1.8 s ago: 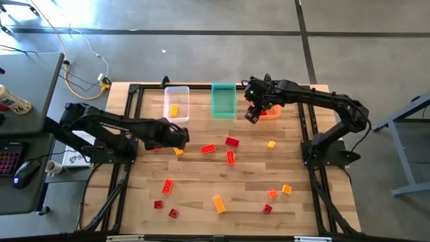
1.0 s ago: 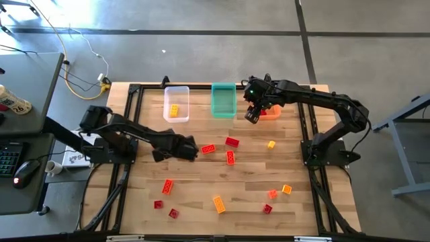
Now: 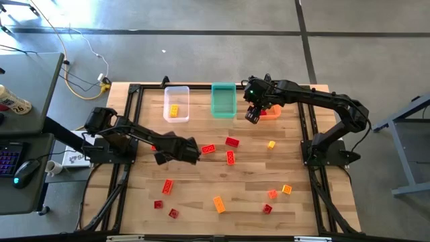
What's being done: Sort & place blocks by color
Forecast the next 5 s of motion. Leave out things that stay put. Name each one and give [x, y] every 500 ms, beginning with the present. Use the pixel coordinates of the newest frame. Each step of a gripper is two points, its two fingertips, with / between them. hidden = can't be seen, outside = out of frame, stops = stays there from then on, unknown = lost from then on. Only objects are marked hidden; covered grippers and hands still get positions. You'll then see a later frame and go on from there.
yellow rectangular block: hidden hidden hidden hidden hidden hidden hidden [178, 97] [181, 98] [184, 102] [184, 105]
robot's left gripper: [175, 152]/[182, 149] [175, 150]/[182, 148] [174, 151]/[181, 148] [174, 151]/[181, 149] [174, 150]/[178, 150] [177, 131]/[181, 132] [170, 105]/[174, 106] [169, 96]/[173, 98] [175, 101]/[178, 103] [178, 106]/[182, 109] [178, 107]/[183, 111]
robot's right gripper: [250, 110]/[254, 103] [250, 110]/[254, 103] [250, 110]/[254, 103] [250, 111]/[254, 104] [252, 112]/[256, 105] [250, 114]/[255, 108] [241, 119]/[246, 113] [233, 126]/[240, 122] [232, 137]/[238, 134] [233, 149]/[239, 145] [234, 155]/[241, 151]

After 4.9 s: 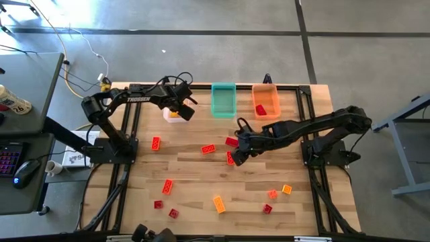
robot's left gripper: [178, 107]/[183, 110] [177, 103]/[183, 108] [174, 100]/[180, 106] [161, 111]/[168, 116] [159, 115]/[166, 121] [159, 115]/[166, 121] [159, 115]/[166, 120] stops
robot's right gripper: [234, 155]/[241, 151] [232, 152]/[238, 148] [226, 152]/[233, 146] [220, 155]/[226, 148] [222, 155]/[228, 150] [218, 146]/[224, 141] [225, 156]/[233, 153] [226, 159]/[235, 156] [227, 160]/[235, 157] [229, 162]/[233, 160] [221, 159]/[225, 158]

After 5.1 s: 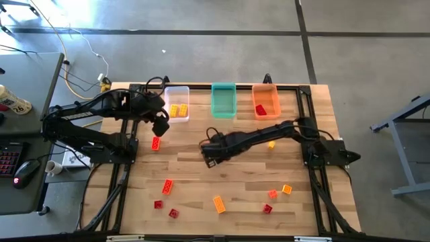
red rectangular block: hidden hidden [218, 98] [219, 99] hidden hidden [225, 109] [225, 109] hidden hidden hidden
robot's left gripper: [162, 111]/[167, 119] [165, 108]/[171, 115] [167, 106]/[173, 113] [169, 108]/[176, 115] [170, 110]/[177, 116] [173, 119]/[179, 125] [174, 123]/[179, 130] [167, 127]/[172, 133] [163, 128]/[168, 136] [157, 133]/[163, 139] [154, 145]/[161, 150]
robot's right gripper: [218, 155]/[222, 153] [212, 124]/[216, 122] [220, 107]/[223, 104] [223, 108]/[226, 106] [225, 111]/[227, 108] [225, 111]/[228, 108] [224, 109]/[228, 104] [223, 108]/[228, 102] [226, 118]/[231, 112] [230, 124]/[235, 118] [232, 125]/[235, 117]

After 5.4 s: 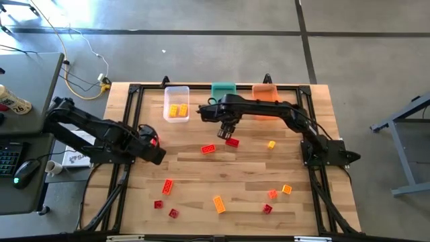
robot's left gripper: [151, 150]/[159, 154] [154, 151]/[162, 155] [156, 145]/[164, 149] [158, 143]/[165, 147] [158, 143]/[165, 148] [158, 143]/[165, 148] [159, 135]/[166, 141] [160, 128]/[166, 134] [165, 121]/[172, 126] stops
robot's right gripper: [232, 126]/[235, 118] [245, 127]/[248, 119] [261, 134]/[267, 128] [268, 137]/[276, 134] [268, 142]/[276, 141] [267, 148]/[275, 148] [258, 148]/[266, 149] [260, 146]/[268, 147] [267, 143]/[275, 145] stops

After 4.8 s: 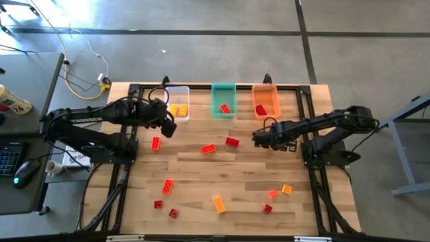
small yellow block: hidden [271, 145] [271, 145] hidden hidden hidden [219, 119] [211, 113] stops
robot's left gripper: [165, 118]/[172, 123] [165, 118]/[172, 123] [165, 118]/[172, 123] [166, 119]/[172, 124] [176, 123]/[181, 129] [188, 122]/[190, 129] [192, 118]/[192, 128] [196, 110]/[197, 121] [201, 108]/[202, 119] [209, 106]/[210, 118] [211, 109]/[212, 120]
robot's right gripper: [269, 145]/[277, 147] [270, 144]/[275, 145] [270, 144]/[273, 145] [260, 144]/[263, 144] [246, 134]/[249, 134] [232, 127]/[234, 127] [218, 118]/[219, 118] [211, 110]/[212, 109] stops

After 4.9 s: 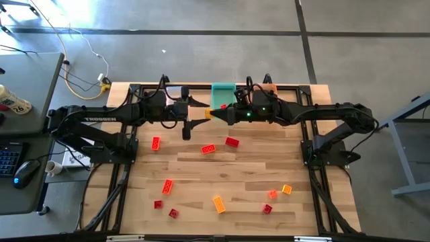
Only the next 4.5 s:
small yellow block: [209, 114] [209, 114] [205, 114] [199, 115] [191, 111] [183, 107] stops
robot's left gripper: [210, 107]/[211, 119] [212, 111]/[212, 119] [212, 113]/[212, 119] [203, 113]/[204, 118] [185, 104]/[187, 109] [176, 101]/[178, 105] [175, 106]/[177, 109] [174, 108]/[178, 112] [171, 103]/[176, 110] [175, 102]/[179, 109]
robot's right gripper: [211, 112]/[212, 112] [211, 112]/[212, 112] [212, 113]/[214, 111] [215, 111]/[219, 109] [216, 113]/[221, 111] [217, 117]/[222, 114] [218, 124]/[222, 121] [218, 126]/[222, 122] [212, 131]/[215, 125] [211, 129]/[214, 123]

